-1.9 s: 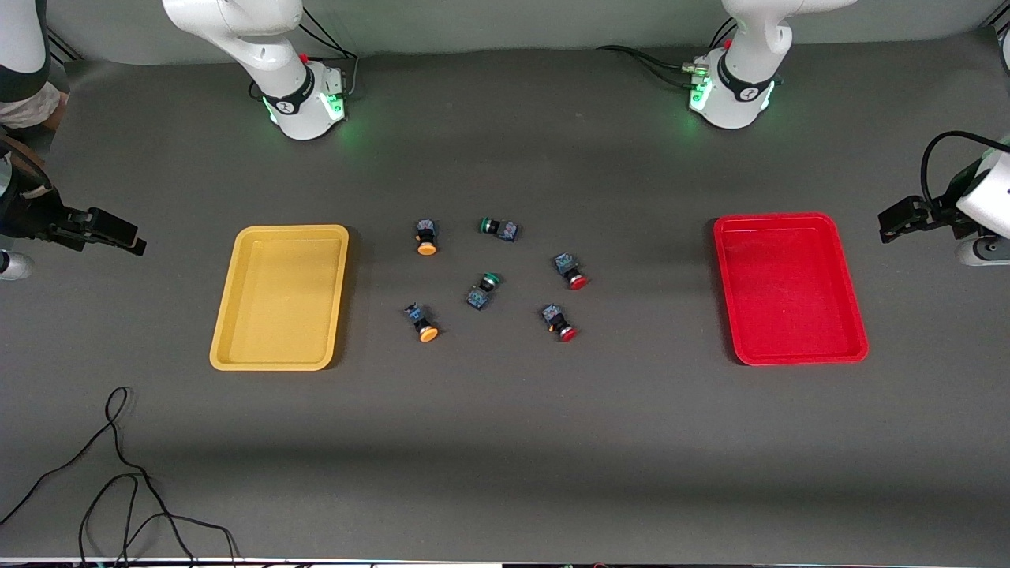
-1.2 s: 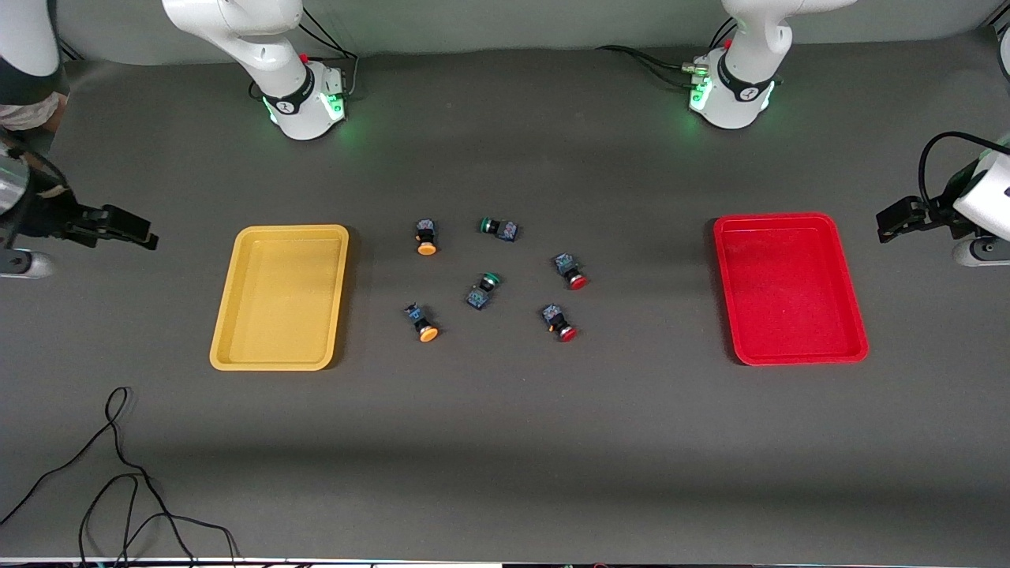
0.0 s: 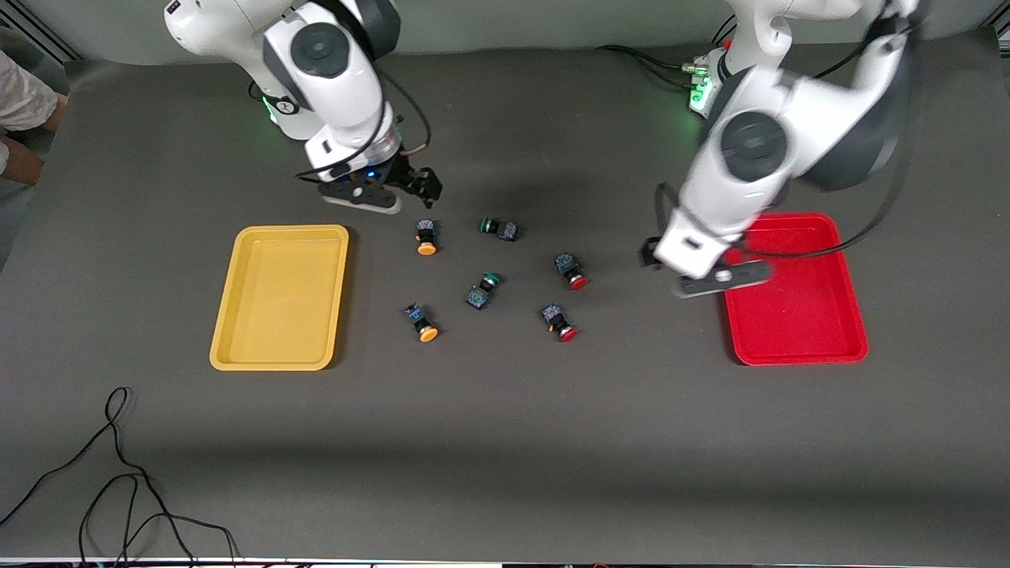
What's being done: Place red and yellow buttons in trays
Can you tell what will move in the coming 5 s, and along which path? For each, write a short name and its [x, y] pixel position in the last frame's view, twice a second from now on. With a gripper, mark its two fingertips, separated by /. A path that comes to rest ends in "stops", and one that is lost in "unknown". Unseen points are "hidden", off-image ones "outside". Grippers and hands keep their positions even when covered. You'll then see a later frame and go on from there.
yellow push button: [426, 237] hidden hidden hidden hidden hidden [308, 267] [194, 291] [229, 305] [238, 311] [247, 317]
robot's left gripper: [660, 266]/[712, 255] [572, 287]/[613, 272] [554, 277]/[590, 264] [559, 270]/[578, 263] [586, 273]/[602, 266] [720, 249]/[743, 245] [771, 244]/[792, 242] [754, 262]/[773, 261] [739, 269]/[762, 268] [744, 270]/[789, 266] [706, 275]/[762, 267]
robot's right gripper: [382, 197]/[427, 206] [385, 209]/[428, 216] [400, 240]/[439, 243] [406, 249]/[444, 249] [418, 253]/[435, 253] [407, 247]/[426, 248] [321, 274]/[343, 273] [178, 308]/[200, 306] [224, 319]/[242, 317] [237, 328]/[256, 326] [224, 335]/[265, 329]

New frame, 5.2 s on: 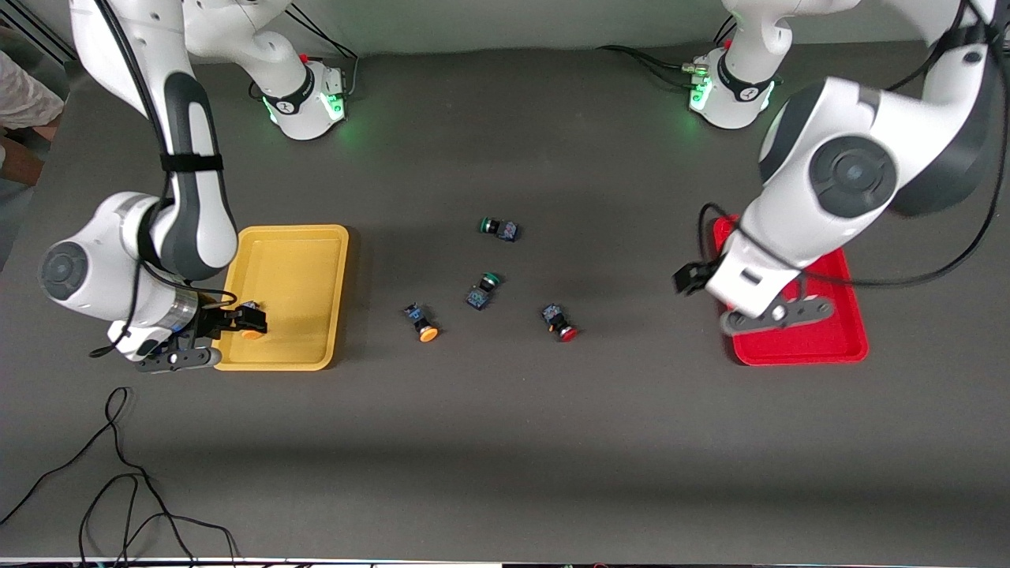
yellow push button: [421, 322] [421, 322] [421, 322] [421, 322] hidden hidden [363, 316] [290, 311] [264, 308] [286, 306] [292, 310]
red push button: [559, 322] [559, 322] hidden hidden hidden hidden hidden hidden [815, 268] [799, 274] [796, 278]
robot's left gripper: [687, 292]/[743, 282] [560, 345]/[606, 330] [553, 355]/[592, 337] [543, 341]/[578, 323] [549, 332]/[565, 324] [569, 330]/[586, 321] [675, 300]/[697, 293] [806, 270]/[829, 268] [804, 276]/[824, 275] [786, 281]/[812, 280] [791, 283]/[836, 282]
robot's right gripper: [219, 335]/[262, 329] [311, 320]/[357, 320] [393, 322]/[436, 324] [400, 332]/[441, 329] [409, 332]/[439, 328] [411, 329]/[425, 327] [359, 317]/[375, 316] [264, 315]/[281, 315] [259, 314]/[274, 313] [284, 312]/[300, 312] [264, 318]/[304, 316]

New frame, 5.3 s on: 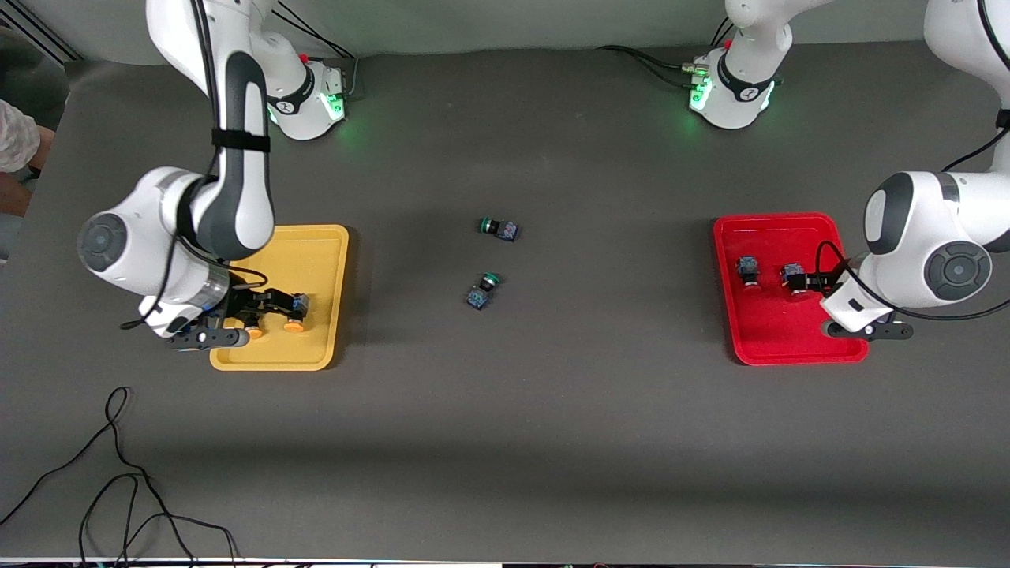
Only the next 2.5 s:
robot's left gripper: [799, 284]/[848, 284] [806, 284]/[856, 284] [810, 283]/[863, 283] [826, 289]/[884, 288] [833, 289]/[891, 288] [841, 285]/[900, 286]
robot's right gripper: [245, 316]/[288, 313] [224, 314]/[271, 310] [193, 300]/[243, 298] [143, 276]/[193, 272] [109, 265]/[163, 262] [91, 251]/[148, 248]

